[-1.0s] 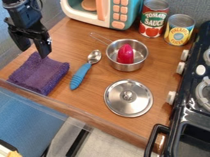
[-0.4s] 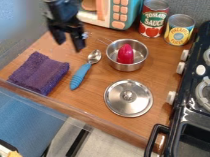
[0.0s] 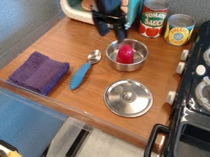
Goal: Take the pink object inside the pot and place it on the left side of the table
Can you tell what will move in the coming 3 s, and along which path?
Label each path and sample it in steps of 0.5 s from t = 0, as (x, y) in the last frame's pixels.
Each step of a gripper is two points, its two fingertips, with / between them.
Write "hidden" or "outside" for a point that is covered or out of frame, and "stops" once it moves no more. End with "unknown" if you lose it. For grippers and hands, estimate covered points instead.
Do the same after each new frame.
pink egg-shaped object: (125, 54) (122, 43) (119, 32) (116, 21) (101, 23) (84, 28) (67, 33)
black robot gripper: (103, 35)/(121, 42) (104, 30)/(121, 37) (106, 25)/(122, 32) (107, 19)/(122, 26) (93, 21)/(108, 28) (75, 25)/(90, 32) (57, 29)/(72, 35)

